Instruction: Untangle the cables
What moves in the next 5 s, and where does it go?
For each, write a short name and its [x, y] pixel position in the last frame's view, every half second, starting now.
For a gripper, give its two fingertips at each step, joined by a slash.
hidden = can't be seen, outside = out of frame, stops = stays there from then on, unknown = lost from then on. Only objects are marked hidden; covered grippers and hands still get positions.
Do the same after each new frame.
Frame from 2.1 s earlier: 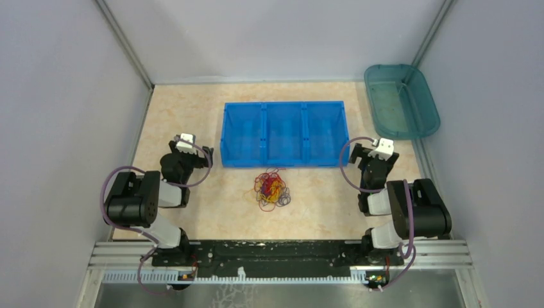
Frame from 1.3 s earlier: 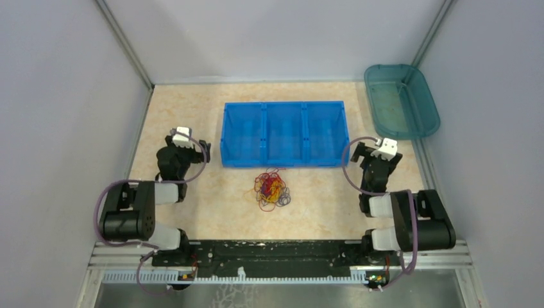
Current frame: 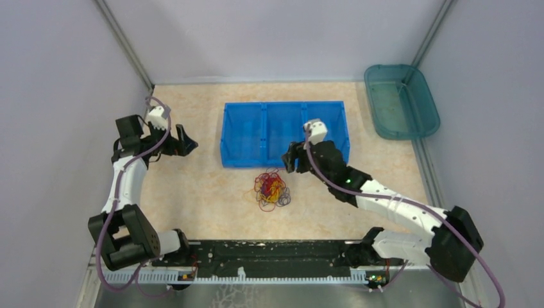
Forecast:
purple cable: [282, 197] [282, 197] [282, 197] [282, 197] [282, 197] [281, 194] [270, 180] [254, 179] [244, 183] [243, 182] [241, 173]
robot's left gripper: [179, 141]/[197, 144] [190, 149]/[206, 157] [212, 160]/[224, 173] [216, 163]/[228, 176] [218, 164]/[230, 178] [218, 166]/[230, 180] [220, 163]/[231, 179] [229, 161]/[236, 181] [237, 172]/[238, 180] [239, 180]/[239, 180] [234, 163]/[234, 163]
robot's right gripper: [282, 156]/[297, 151] [270, 179]/[278, 176] [268, 178]/[268, 178] [270, 181]/[281, 176] [287, 200]/[293, 197] [287, 195]/[287, 195] [277, 176]/[277, 176] [251, 172]/[251, 172] [240, 180]/[241, 180] [238, 179]/[239, 179] [244, 178]/[253, 166]

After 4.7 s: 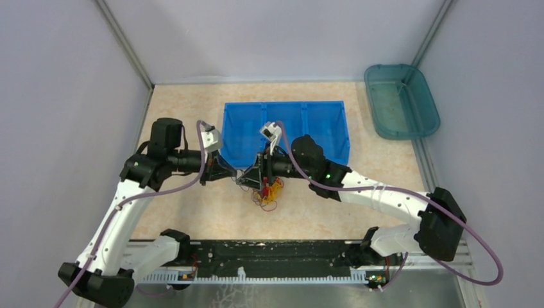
purple cable: [242, 180] [240, 166] [235, 153] [208, 98] [205, 76] [216, 91] [230, 112] [237, 130] [241, 143] stops
robot's left gripper: [237, 173]/[237, 173] [231, 156]/[231, 156] [227, 141]/[227, 141] [201, 95]/[201, 95] [184, 71]/[184, 71] [217, 100]/[217, 100] [230, 107]/[230, 107] [237, 117]/[237, 117] [228, 107]/[245, 123] [225, 153]/[238, 172] [225, 170]/[234, 191]
robot's right gripper: [236, 181]/[243, 173] [242, 175]/[252, 160] [232, 172]/[240, 162] [237, 183]/[244, 176] [242, 194]/[249, 188] [257, 178]/[272, 170] [269, 174]/[286, 168] [274, 174]/[291, 168] [273, 178]/[291, 172] [257, 183]/[267, 179] [258, 182]/[265, 178]

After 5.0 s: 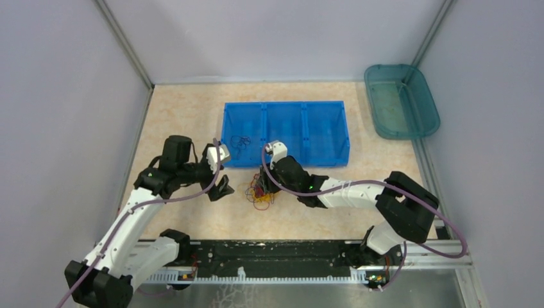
purple cable: [258, 189] [260, 188] [260, 187] [259, 186] [255, 186] [256, 183] [251, 172] [243, 151] [226, 109] [201, 99] [173, 100]
robot's left gripper: [224, 169]/[234, 190] [239, 186]/[243, 202] [251, 188]/[252, 197] [252, 191]/[252, 191] [249, 180]/[249, 180] [250, 168]/[250, 168] [246, 142]/[246, 142] [225, 97]/[225, 97] [187, 44]/[187, 44] outside outside
robot's right gripper: [257, 181]/[265, 178] [269, 187]/[276, 184] [269, 186]/[275, 183] [270, 183]/[276, 181] [264, 183]/[279, 175] [247, 175]/[258, 164] [236, 181]/[246, 172] [239, 192]/[246, 185] [246, 196]/[254, 190] [251, 199]/[259, 193] [250, 201]/[261, 193]

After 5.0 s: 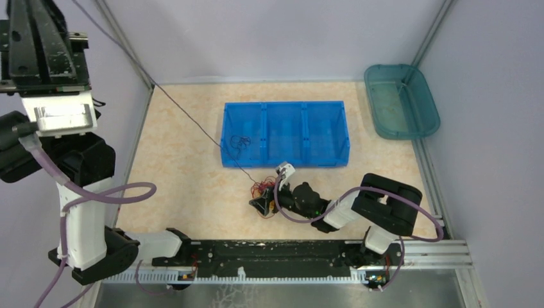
purple cable: [173, 100] [187, 119] [215, 149] [247, 182] [258, 187] [262, 184] [254, 182] [250, 175] [246, 166] [244, 158] [240, 146]
purple cable: [264, 192] [266, 195] [267, 194] [268, 193] [269, 191] [269, 189] [262, 195] [256, 197] [251, 197] [251, 198] [248, 195]
red cable: [264, 194] [266, 198] [267, 198] [268, 196] [268, 194] [269, 192] [260, 199] [254, 201] [248, 201] [252, 200] [251, 196]
yellow cable: [268, 203] [268, 202] [268, 201] [269, 200] [269, 198] [269, 197] [262, 202] [255, 202] [249, 200] stops
robot's left gripper: outside [120, 26]/[120, 26] [183, 59]/[183, 59] [231, 147]/[240, 164] [239, 165]/[248, 188] [247, 165]/[254, 186] [254, 164]/[259, 177] [256, 172]/[256, 172] [253, 162]/[253, 162] [251, 158]/[251, 158] [251, 153]/[251, 153]
robot's right gripper: [250, 201]/[261, 193] [239, 177]/[247, 168] [243, 176]/[244, 176] [240, 158]/[240, 158] [233, 147]/[233, 147] [226, 145]/[226, 144] [218, 151]/[219, 151] [223, 166]/[231, 153] [252, 200]/[262, 179] [245, 182]/[255, 169] [235, 174]/[237, 172]

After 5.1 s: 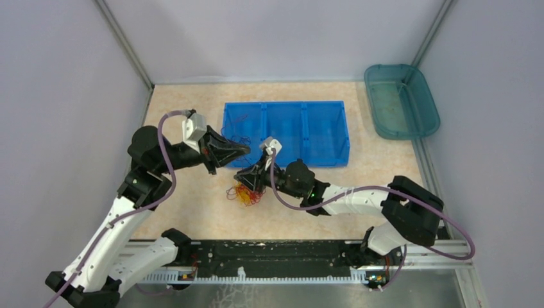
purple cable: [239, 143] [234, 127] [199, 97] [216, 101] [235, 106] [250, 113] [247, 130] stops
purple cable: [246, 193] [248, 205] [245, 211] stops
red cable: [249, 195] [252, 206] [248, 210] stops
yellow cable: [245, 196] [246, 209] [243, 213] [243, 213] [243, 212] [242, 212] [242, 212] [242, 212] stops
robot's left gripper: [250, 149]/[250, 149] [246, 129]/[246, 129] [217, 88]/[217, 88] [245, 94]/[245, 94] [255, 98]/[255, 98] [256, 104]/[257, 105] [242, 110]/[250, 119] [233, 113]/[246, 126] [223, 129]/[235, 150] [225, 182]/[226, 206] [230, 206]/[227, 221]
robot's right gripper: [234, 176]/[236, 173] [237, 186]/[240, 183] [244, 199]/[251, 193] [262, 176]/[278, 167] [283, 168]/[300, 163] [282, 166]/[299, 160] [281, 165]/[299, 159] [278, 166]/[295, 159] [254, 191]/[268, 178] [242, 202]/[249, 191] [250, 200]/[256, 194]

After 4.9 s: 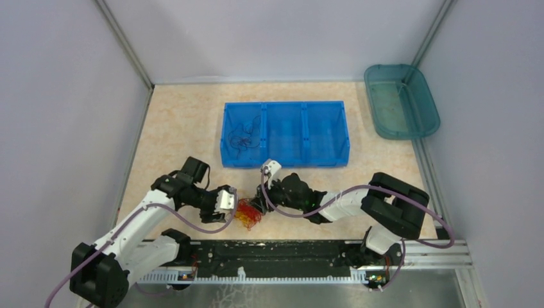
purple cable: [246, 211] [246, 210] [246, 205] [245, 193] [245, 181] [242, 166] [236, 149] [222, 129] [211, 110] [211, 93] [211, 75]
red cable: [250, 212] [251, 211] [251, 210] [251, 209] [250, 208] [251, 203] [251, 199] [252, 205] [255, 211] [258, 212] [261, 212]
yellow cable: [244, 216] [244, 216] [243, 215] [241, 211] [239, 207] [238, 204] [238, 203] [240, 204] [242, 205] stops
robot's left gripper: [229, 205]/[226, 222] [232, 210]/[230, 218] [226, 200]/[226, 200] [235, 171]/[235, 171] [241, 158]/[241, 158] [238, 137]/[238, 137] [224, 105]/[224, 105] [199, 73]/[199, 73] [153, 19]/[153, 19] outside outside
robot's right gripper: [248, 202]/[255, 195] [253, 193]/[260, 187] [253, 189]/[260, 183] [247, 188]/[259, 172] [229, 181]/[237, 166] [231, 184]/[235, 176] [237, 190]/[241, 183] [244, 202]/[250, 195] [248, 207]/[255, 199] [257, 207]/[258, 206] [261, 209]/[263, 207]

